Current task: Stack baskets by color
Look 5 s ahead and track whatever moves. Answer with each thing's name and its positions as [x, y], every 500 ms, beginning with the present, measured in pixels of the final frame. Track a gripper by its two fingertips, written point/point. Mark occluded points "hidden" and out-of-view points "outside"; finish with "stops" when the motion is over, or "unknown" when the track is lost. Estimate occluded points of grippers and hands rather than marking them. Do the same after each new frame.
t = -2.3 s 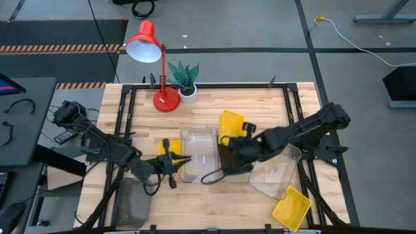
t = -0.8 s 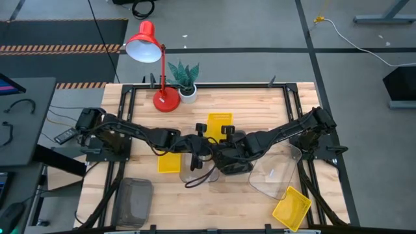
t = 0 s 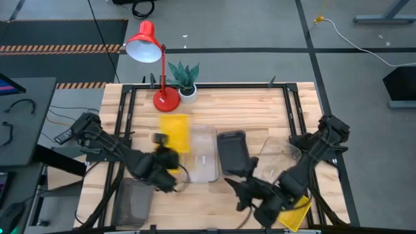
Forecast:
yellow plastic basket: [174, 133] [163, 151] [170, 157] stops
smoky translucent plastic bin: [134, 203] [134, 203] [134, 203] [134, 203] [133, 203] [134, 200] [135, 196] [157, 176] [210, 152] [231, 149] [237, 147]
robot's left gripper: [172, 149]/[172, 150] [160, 166]/[160, 166] [166, 170]/[166, 172] [166, 170]/[166, 178] [148, 205]/[147, 212] [131, 223]/outside [144, 218]/[144, 219] [154, 207]/[154, 208] [217, 182]/[217, 182] [238, 173]/[238, 173] [242, 166]/[242, 166]
robot's right gripper: [225, 178]/[226, 171] [229, 181]/[231, 174] [229, 181]/[231, 174] [229, 181]/[231, 174] [229, 174]/[231, 167] [229, 170]/[231, 164] [232, 177]/[234, 171] [241, 189]/[243, 182] [263, 194]/[264, 189] [269, 198]/[270, 195] [269, 197]/[269, 196]

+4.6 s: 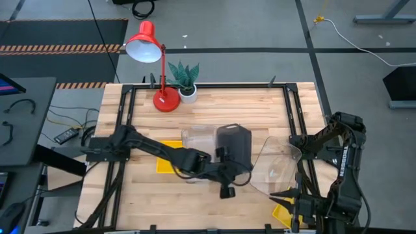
smoky translucent plastic bin: [233, 149] [238, 146] [242, 144] [240, 148] [240, 148] [240, 147] [240, 148] [239, 149] [235, 146] [233, 145] [232, 149]
robot's left gripper: [240, 171]/[240, 172] [242, 167]/[242, 168] [242, 164]/[243, 172] [197, 159]/[199, 167] [176, 176]/[178, 181] [175, 177]/[177, 181] [176, 177]/[177, 180] [177, 175]/[179, 178] stops
robot's right gripper: [269, 198]/[270, 195] [269, 197]/[269, 196] [269, 197]/[269, 197] [247, 174]/[248, 172] [237, 170]/[236, 163] [234, 164]/[234, 164] [248, 169]/[248, 169] [248, 164]/[248, 163] [251, 157]/[250, 156] [249, 156]/[243, 154] [244, 170]/[239, 162]

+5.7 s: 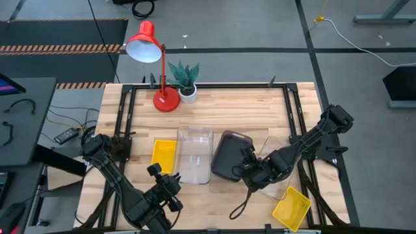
yellow plastic basket: [164, 156] [164, 156] [164, 156] [164, 156] [163, 156] [162, 156] [162, 156] [162, 156] [162, 156] [167, 157] [175, 158]
yellow plastic basket: [164, 157] [164, 157] [164, 157] [164, 157] [163, 157] [162, 157] [162, 157] [162, 157] [162, 157] [167, 157] [175, 159]
clear plastic bin: [194, 155] [194, 155] [194, 155] [194, 155] [193, 155] [192, 155] [192, 155] [192, 155] [192, 155] [197, 156] [205, 157]
dark gray plastic bin: [231, 157] [231, 157] [231, 157] [228, 158] [228, 159] [228, 159] [228, 159] [228, 159] [228, 159] [233, 158] [239, 158]
robot's left gripper: [179, 174]/[180, 175] [179, 174]/[180, 175] [179, 174]/[180, 175] [180, 175]/[180, 176] [180, 175]/[180, 176] [179, 175]/[180, 176] [170, 167]/[171, 167] [143, 145]/[143, 145] [148, 150]/[149, 150] [158, 155]/[158, 155] [164, 152]/[164, 152]
robot's right gripper: [246, 167]/[243, 163] [246, 166]/[246, 165] [220, 173]/[220, 173] [222, 180]/[222, 179] [215, 164]/[215, 164] [208, 161]/[208, 160] [223, 162]/[223, 161] [238, 165]/[238, 165] [239, 167]/[239, 167] stops

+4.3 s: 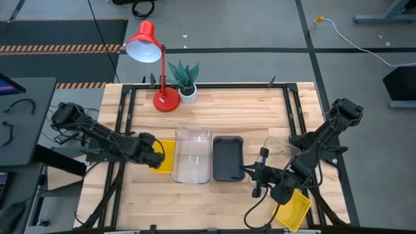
yellow plastic basket: [162, 156] [175, 158] stops
yellow plastic basket: [162, 157] [175, 159] stops
clear plastic bin: [192, 155] [205, 157] [205, 157] [205, 157] [205, 157] [205, 156] [203, 156] [203, 156] [203, 156] [203, 157] [205, 159]
dark gray plastic bin: [228, 159] [239, 158] stops
smoky translucent plastic bin: [228, 159] [239, 158] stops
clear plastic bin: [276, 168] [277, 168] [277, 168] [277, 168] [277, 168] [276, 167] [276, 158] [279, 129] [238, 134] [213, 140] [211, 147]
robot's left gripper: [149, 152]/[149, 152] [165, 153]/[165, 153] [159, 147]/[159, 147] [174, 160]/[175, 160] stops
robot's right gripper: [239, 168]/[239, 167] [239, 168]/[239, 167] [245, 187]/[245, 187] [259, 223]/[259, 222] [266, 201]/[266, 197] [266, 200]/[267, 191] [274, 187]/[274, 186] [270, 162]/[270, 162] [227, 168]/[227, 168] [208, 176]/[208, 176] [209, 177]/[209, 176]

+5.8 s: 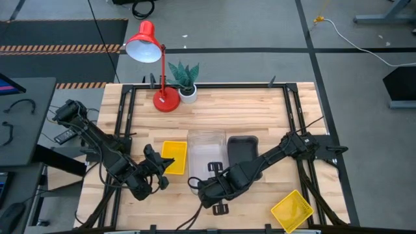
clear plastic bin: [207, 162] [208, 162] [208, 162] [207, 162] [210, 154] stops
dark gray plastic bin: [244, 158] [244, 158] [244, 158] [244, 158] [244, 158] [244, 158] [244, 158] [251, 140] [256, 111] [258, 101] [259, 100]
smoky translucent plastic bin: [244, 158] [244, 158] [244, 158] [244, 158] [244, 158] [244, 158] [244, 158] [251, 139] [256, 110] [258, 99] [259, 98]
robot's left gripper: [175, 160]/[175, 161] [174, 160]/[175, 160] [174, 160]/[175, 160] [174, 160]/[175, 161] [175, 160]/[175, 160] [179, 159]/[179, 159] [185, 160]/[185, 161] stops
robot's right gripper: [210, 192]/[210, 190] [212, 192]/[211, 185] [213, 194]/[210, 181] [199, 191]/[199, 190] [204, 180]/[204, 180] [241, 183]/[241, 182] [247, 185]/[247, 176] [252, 164]/[252, 162] [257, 128]/[257, 127] [258, 118]/[258, 113] [245, 129]/[245, 123]

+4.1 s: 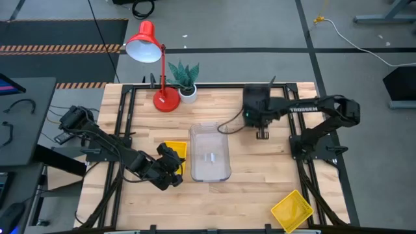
clear plastic bin: [210, 154] [210, 154] [210, 154] [213, 144] [217, 131] [220, 119] [233, 100] stops
dark gray plastic bin: [257, 105] [259, 100] [259, 100] [259, 100] [259, 100] [259, 100] [263, 100] stops
smoky translucent plastic bin: [257, 104] [259, 98] [259, 98] [259, 98] [259, 98] [259, 98] [263, 98] stops
clear plastic bin: [210, 152] [210, 152] [210, 152] [213, 142] [217, 130] [220, 117] [233, 98] stops
robot's left gripper: [185, 160]/[185, 161] [185, 160]/[185, 160] [186, 161]/[186, 161] [200, 154]/[200, 154] [209, 151]/[209, 152] [195, 157]/[195, 157] [194, 158]/[194, 158] stops
robot's right gripper: [258, 124]/[258, 123] [259, 117]/[259, 112] [236, 145]/[236, 138] [223, 180]/[222, 172] [230, 178]/[228, 171] [219, 144]/[219, 142] [224, 121]/[225, 120] [228, 120]/[228, 119] [229, 126]/[229, 121] [261, 192]/[260, 186] [281, 220]/[284, 213]

